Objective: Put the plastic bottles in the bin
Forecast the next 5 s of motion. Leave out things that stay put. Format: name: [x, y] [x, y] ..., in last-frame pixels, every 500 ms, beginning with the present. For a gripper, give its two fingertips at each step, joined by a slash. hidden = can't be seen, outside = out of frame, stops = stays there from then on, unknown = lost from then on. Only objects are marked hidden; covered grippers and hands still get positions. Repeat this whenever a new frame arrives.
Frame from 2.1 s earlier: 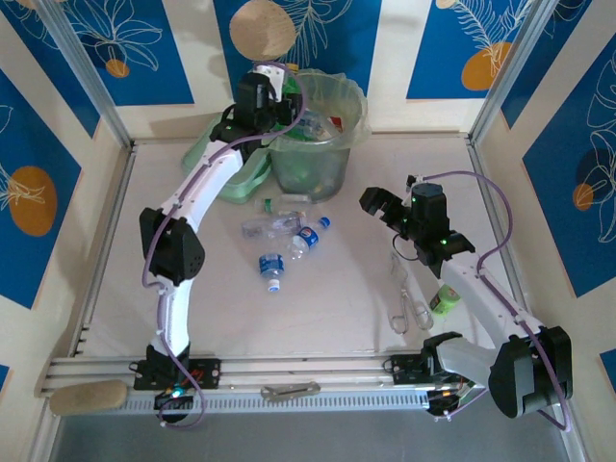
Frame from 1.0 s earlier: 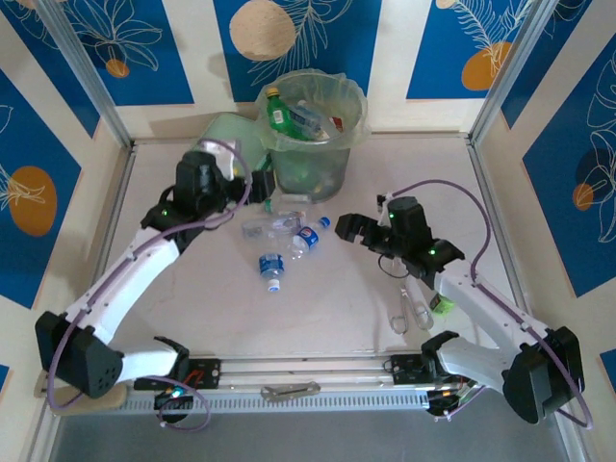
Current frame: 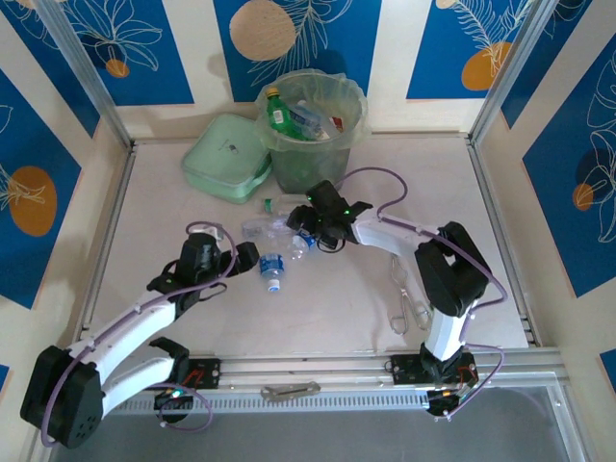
clear bottle with blue cap: [307, 238] [309, 241] [311, 241] [316, 236] [336, 204] [358, 159] [342, 114] [329, 78] hidden hidden hidden
robot's left gripper: [225, 259]/[253, 249] [226, 260]/[253, 251] [225, 264]/[253, 254] [225, 264]/[253, 255] [226, 265]/[254, 256] [232, 262]/[259, 252] [234, 262]/[261, 253] [230, 262]/[257, 254] [229, 265]/[257, 257] [229, 266]/[257, 257] [234, 267]/[262, 259]
robot's right gripper: [297, 223]/[321, 236] [299, 227]/[321, 240] [302, 236]/[321, 246] [309, 237]/[324, 244] [327, 204]/[341, 210] [357, 154]/[372, 159] [340, 93]/[355, 96] [314, 92]/[330, 94] [309, 100]/[332, 103] [305, 96]/[333, 98] [308, 150]/[341, 150]

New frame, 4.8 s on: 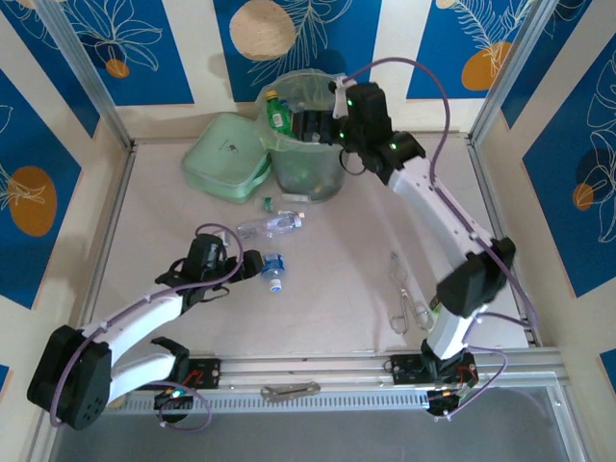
blue-labelled bottle with white cap: [271, 266] [271, 266] [271, 266] [273, 268] [276, 269] [277, 267] [281, 242] [289, 160] [302, 108] [309, 103] [310, 115]
robot's left gripper: [230, 268]/[258, 260] [250, 258]/[278, 253] [265, 244]/[298, 247] [257, 250]/[289, 255] [265, 255]/[291, 260] [271, 255]/[290, 260] [278, 233]/[296, 237] [283, 145]/[303, 150] [301, 88]/[320, 93] [305, 84]/[323, 88] [301, 92]/[328, 99]
robot's right gripper: [300, 119]/[334, 118] [320, 195]/[351, 200] [327, 207]/[356, 217] [328, 208]/[357, 217] [333, 207]/[362, 218] [334, 211]/[364, 222] [337, 209]/[366, 221] [341, 208]/[369, 221] [347, 213]/[375, 226] [355, 219]/[383, 232] [356, 221]/[384, 235]

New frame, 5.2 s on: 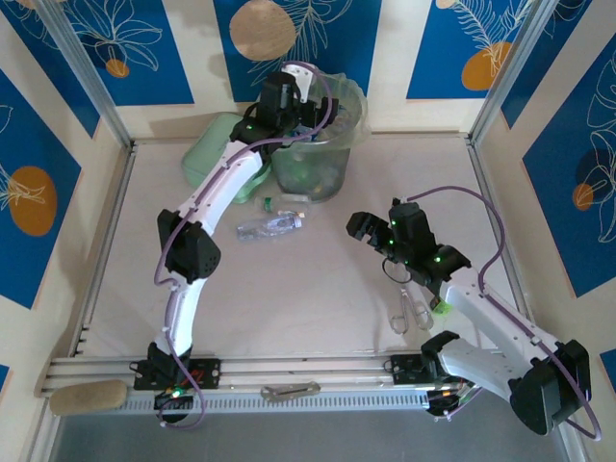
robot's left gripper: [296, 91]/[330, 100] [254, 98]/[293, 107] [213, 210]/[248, 208] [205, 236]/[238, 230] [208, 238]/[240, 231] [207, 239]/[239, 232] [210, 240]/[242, 233] [210, 241]/[242, 234] [210, 240]/[242, 233] [211, 241]/[243, 234] [217, 237]/[249, 233]
robot's right gripper: [355, 222]/[383, 236] [334, 229]/[363, 242] [310, 172]/[339, 181] [289, 117]/[314, 125] [290, 88]/[313, 100] [303, 72]/[326, 86] [271, 97]/[303, 98] [270, 107]/[304, 95] [285, 110]/[303, 104] [294, 116]/[313, 112] [284, 97]/[319, 91]

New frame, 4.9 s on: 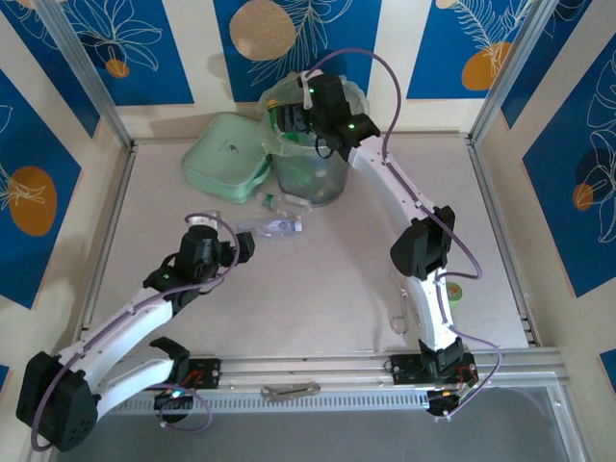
clear bottle with white cap: [269, 228] [269, 228] [269, 228] [269, 228] [272, 235] [274, 241] [278, 237] [283, 232] [288, 194] [293, 148] [298, 102]
robot's left gripper: [213, 241]/[245, 236] [237, 218]/[267, 217] [255, 210]/[282, 215] [257, 209]/[283, 218] [256, 225]/[282, 234] [264, 241]/[287, 252] [271, 244]/[283, 251] [276, 240]/[287, 247] [287, 171]/[299, 180] [289, 103]/[302, 113] [290, 98]/[303, 106]
robot's right gripper: [286, 113]/[316, 108] [296, 106]/[333, 101] [341, 177]/[375, 180] [357, 180]/[389, 186] [358, 176]/[389, 184] [360, 180]/[391, 189] [363, 183]/[393, 192] [367, 185]/[396, 197] [369, 189]/[397, 202] [377, 197]/[405, 210] [380, 202]/[408, 215]

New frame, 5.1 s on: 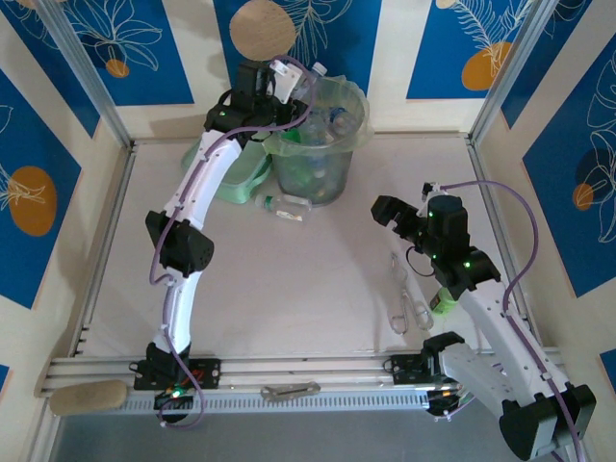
clear bottle with white cap: [299, 92] [296, 104] stops
clear bottle with green neck band: [284, 206] [284, 206] [284, 206] [284, 206] hidden hidden hidden [279, 207] [276, 209] [272, 210] [255, 191]
robot's left gripper: [289, 99]/[304, 107] [280, 97]/[311, 112] [247, 103]/[283, 116] [200, 200]/[233, 196] [187, 236]/[216, 223] [187, 234]/[215, 221] stops
robot's right gripper: [380, 202]/[408, 216] [378, 201]/[407, 214] [344, 209]/[375, 213] [277, 222]/[305, 206] [262, 231]/[282, 206] [277, 224]/[291, 196] [274, 226]/[287, 198] [266, 234]/[280, 206] [276, 231]/[293, 206] [277, 231]/[289, 215] [262, 220]/[275, 205]

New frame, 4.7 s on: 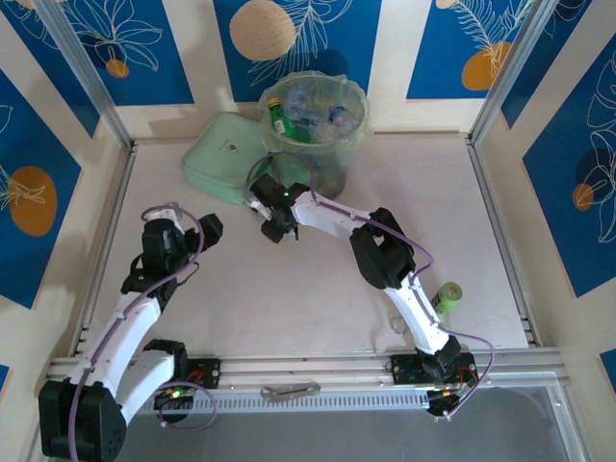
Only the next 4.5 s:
clear bottle with blue cap: [341, 121] [341, 121] hidden hidden hidden hidden hidden hidden hidden [344, 109]
clear bottle with white cap: [295, 104] [295, 104] hidden hidden hidden hidden hidden hidden hidden [311, 97]
clear bottle with green neck band: [271, 212] [244, 177] [269, 108] [282, 98] [295, 89] [306, 87] [313, 102] [314, 108] stops
robot's left gripper: [186, 233]/[213, 219] [186, 234]/[213, 220] [186, 236]/[213, 221] [184, 235]/[211, 221] [184, 236]/[211, 221] [185, 236]/[211, 221] [185, 237]/[212, 223] [185, 237]/[212, 222] [173, 234]/[203, 219] [161, 237]/[192, 221]
robot's right gripper: [276, 233]/[287, 218] [255, 200]/[269, 184] [269, 131]/[288, 120] [272, 114]/[291, 108] [292, 108]/[313, 103] [310, 107]/[332, 100] [299, 111]/[331, 100] [299, 111]/[333, 100] [341, 136]/[379, 127] [387, 219]/[421, 219]

